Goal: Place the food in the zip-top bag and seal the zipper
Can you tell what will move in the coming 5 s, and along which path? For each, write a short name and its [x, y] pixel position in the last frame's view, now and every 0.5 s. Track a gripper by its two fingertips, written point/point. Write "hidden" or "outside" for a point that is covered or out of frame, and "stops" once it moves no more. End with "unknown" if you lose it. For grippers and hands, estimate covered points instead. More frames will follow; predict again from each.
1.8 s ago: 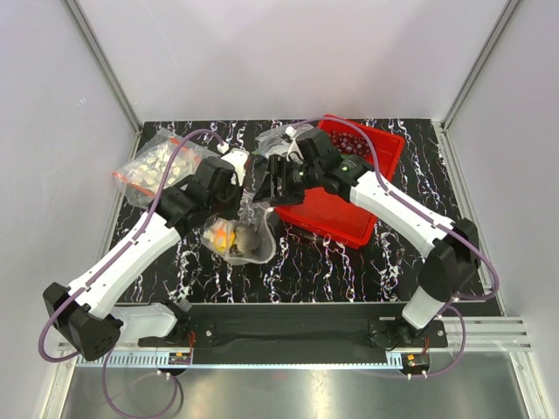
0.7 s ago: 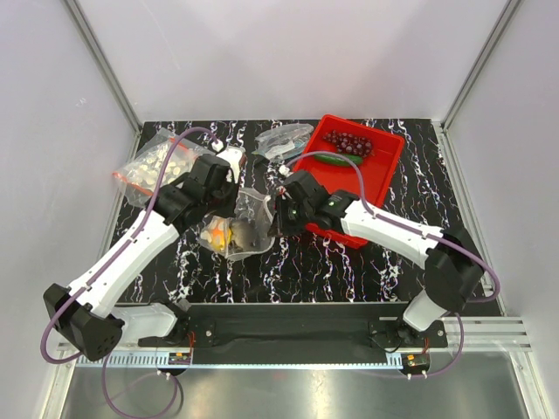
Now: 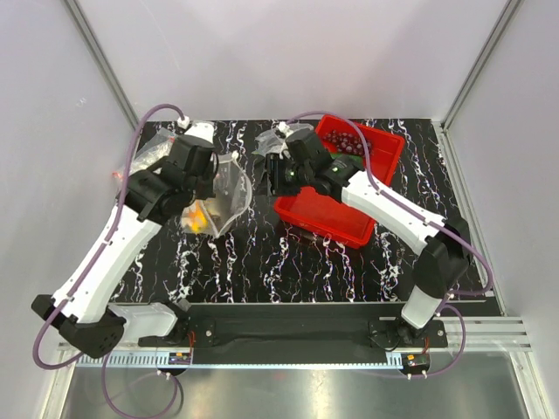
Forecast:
polka-dot zip-top bag with white zipper: [218, 198] [224, 224] [228, 225] [228, 226] [228, 227] [228, 227] [230, 226] [245, 223] [252, 224] [263, 221] [262, 221]
green cucumber: [338, 159] [338, 159] [338, 159] [337, 159] [336, 159] [337, 156] [314, 184] [298, 197] [295, 196] [282, 197] [273, 213]
orange-yellow toy food: [197, 217] [198, 240] [203, 238] [205, 238] [205, 237] [205, 237] [207, 237] [223, 238] [230, 238] [243, 240] [242, 239]
gray-brown toy food: [214, 212] [218, 235] [225, 234] [227, 234] [228, 234] [228, 234] [229, 234] [245, 233] [253, 233] [265, 231] [265, 231]
robot's left gripper: [205, 182]/[205, 182] [224, 203]/[224, 203] [228, 203]/[228, 203] [227, 204]/[227, 204] [226, 205]/[226, 205] [227, 205]/[227, 205] [230, 206]/[230, 206] [243, 199]/[243, 199] [254, 204]/[254, 204] [255, 197]/[255, 197] [256, 198]/[256, 198]
robot's right gripper: [256, 194]/[267, 194] [296, 189]/[312, 193] [336, 158]/[353, 176] [345, 148]/[355, 169] [346, 152]/[351, 165] [354, 149]/[360, 157] [317, 173]/[327, 174] [298, 184]/[309, 181] [293, 186]/[304, 180] [276, 186]/[287, 178] [261, 203]/[274, 188]

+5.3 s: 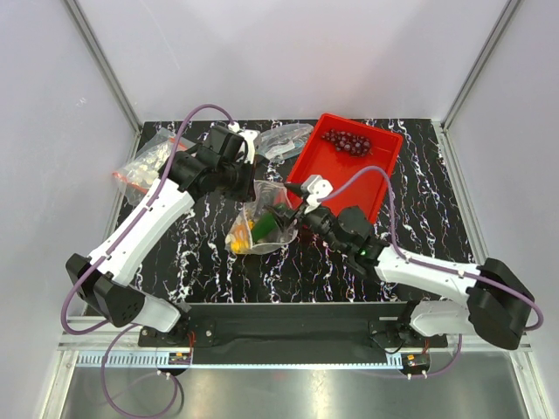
polka-dot zip-top bag with white zipper: [262, 221] [260, 221] [257, 222] [252, 223] [251, 223] [251, 223] [249, 221] [259, 213] [264, 216] [270, 218] [271, 218]
green cucumber: [267, 223] [264, 222] [262, 223] [258, 224] [258, 224] [258, 224] [253, 226] [261, 219] [263, 218] [264, 217] [262, 212]
bunch of dark red grapes: [347, 141] [347, 141] [347, 141] [346, 139] [344, 131] [344, 135] [342, 138] [326, 153] [309, 173] [292, 192] [280, 199]
red plastic tray: [339, 179] [339, 179] [339, 179] [339, 176] [339, 167] stops
orange-yellow toy food: [241, 239] [239, 238] [238, 238] [233, 237] [232, 237] [231, 237] [229, 231] [237, 227] [244, 235] [251, 243] [254, 246]
gray-brown toy food: [265, 231] [262, 231] [260, 231] [255, 232] [255, 232] [255, 232] [252, 231] [260, 225] [266, 227] [272, 229] [274, 227]
robot's left gripper: [255, 197]/[255, 197] [247, 199]/[247, 199] [240, 202]/[240, 202] [237, 202]/[237, 202] [237, 202]/[237, 202] [236, 201]/[236, 201] [236, 198]/[236, 198] [249, 187]/[249, 187] [266, 193]/[266, 193] [268, 199]/[268, 199] [259, 198]/[259, 198]
robot's right gripper: [266, 202]/[283, 184] [306, 162]/[322, 158] [351, 136]/[368, 147] [355, 130]/[367, 149] [354, 125]/[361, 142] [354, 137]/[354, 137] [352, 118]/[352, 118] [332, 138]/[332, 138] [311, 179]/[311, 179] [287, 192]/[287, 192] [276, 185]/[276, 185]

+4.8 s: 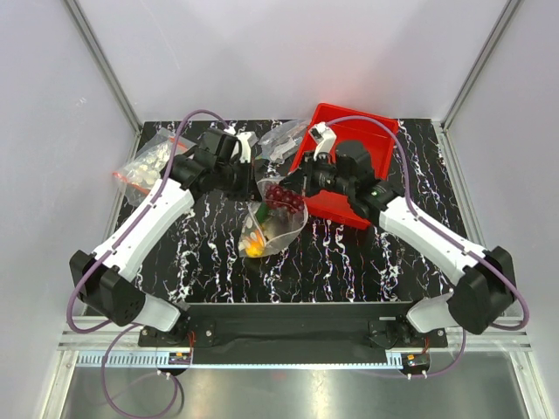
polka-dot zip-top bag with white zipper: [273, 218] [269, 219] [264, 221] [269, 228] [276, 237] [288, 236] [311, 240] [322, 244] [321, 243] [323, 231] [319, 226]
green cucumber: [264, 214] [261, 212] [257, 213] hidden hidden hidden [294, 236] [294, 237] [294, 237] [297, 237] [292, 240]
bunch of dark red grapes: [284, 198] [275, 208] [268, 222] [270, 231] [274, 239] [288, 233] [309, 237] [318, 241] [318, 240] [318, 233] [312, 232]
orange-yellow toy food: [254, 246] [252, 246] [247, 245] [264, 256] [285, 269] [284, 269] [288, 265] [291, 263] [290, 263] [300, 261] [302, 258]
robot's left gripper: [261, 199]/[261, 199] [254, 196]/[254, 196] [250, 199]/[250, 199] [252, 202]/[252, 202] [257, 219]/[284, 227] [238, 209]/[267, 213] [245, 205]/[274, 208] [283, 183]/[309, 191] [310, 172]/[331, 184] [307, 179]/[327, 192] [298, 171]/[316, 187]
robot's right gripper: [281, 183]/[281, 183] [265, 195]/[281, 187] [283, 209]/[294, 205] [283, 208]/[283, 208] [281, 203]/[281, 203] [280, 206]/[296, 203] [308, 204]/[334, 200] [349, 208]/[372, 214] [351, 204]/[354, 206] [346, 189]/[346, 189] [325, 186]/[325, 186]

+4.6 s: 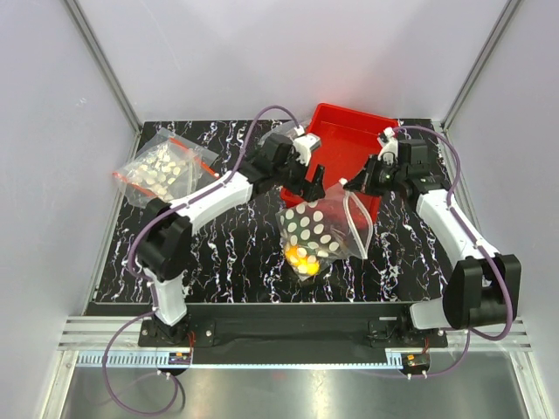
polka-dot zip-top bag with white zipper: [324, 230] [318, 226] [312, 221] [306, 217] [306, 213] [302, 224] [303, 229] [304, 226] [310, 233] [302, 229] [286, 221]
green cucumber: [298, 237] [292, 240] [285, 243] [282, 244] [288, 238] [284, 251] [282, 253] [284, 250] [290, 255] [281, 251] [266, 239]
bunch of dark red grapes: [319, 232] [311, 232] [303, 231] [298, 229] [301, 222] [297, 234] [298, 238] [299, 235] [303, 239] [296, 235] [280, 226]
orange-yellow toy food: [301, 261] [302, 257] [303, 254] [304, 249] [307, 237] [304, 252] [307, 256] [308, 252] [313, 260] [306, 254] [294, 252]
robot's left gripper: [304, 181]/[324, 194] [295, 169]/[313, 186] [286, 166]/[299, 190] [296, 180]/[300, 190] [301, 187]/[301, 187] [302, 198]/[302, 198] [302, 203]/[302, 203] [301, 202]/[301, 202] [302, 195]/[303, 202] [305, 196]/[305, 196] [284, 177]/[284, 177]
robot's right gripper: [345, 187]/[345, 187] [322, 185]/[322, 185] [314, 173]/[314, 173] [306, 180]/[306, 180] [306, 185]/[312, 178] [303, 188]/[311, 176] [302, 192]/[306, 180] [303, 189]/[303, 189] [304, 192]/[304, 192] [307, 192]/[307, 192] [310, 200]/[310, 200]

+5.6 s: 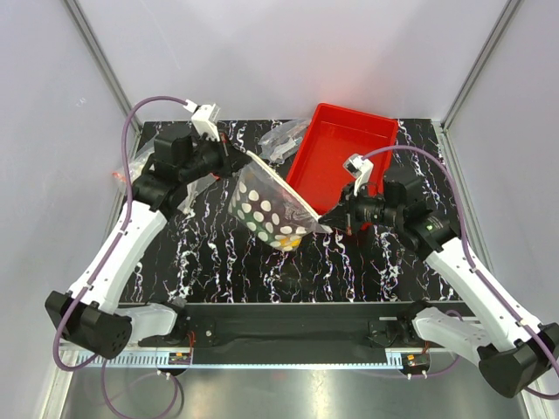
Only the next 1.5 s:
polka-dot zip-top bag with white zipper: [273, 206] [282, 211] [305, 210] [305, 209]
green cucumber: [259, 227] [269, 233] [281, 224] [281, 224]
bunch of dark red grapes: [273, 216] [284, 221] [300, 212] [300, 212]
robot's left gripper: [250, 156]/[250, 156] [254, 166]/[254, 166] [239, 162]/[263, 159] [203, 194]/[228, 191]
robot's right gripper: [321, 219]/[321, 219] [333, 225]/[333, 225] [332, 197]/[357, 195] [365, 194]/[394, 196]

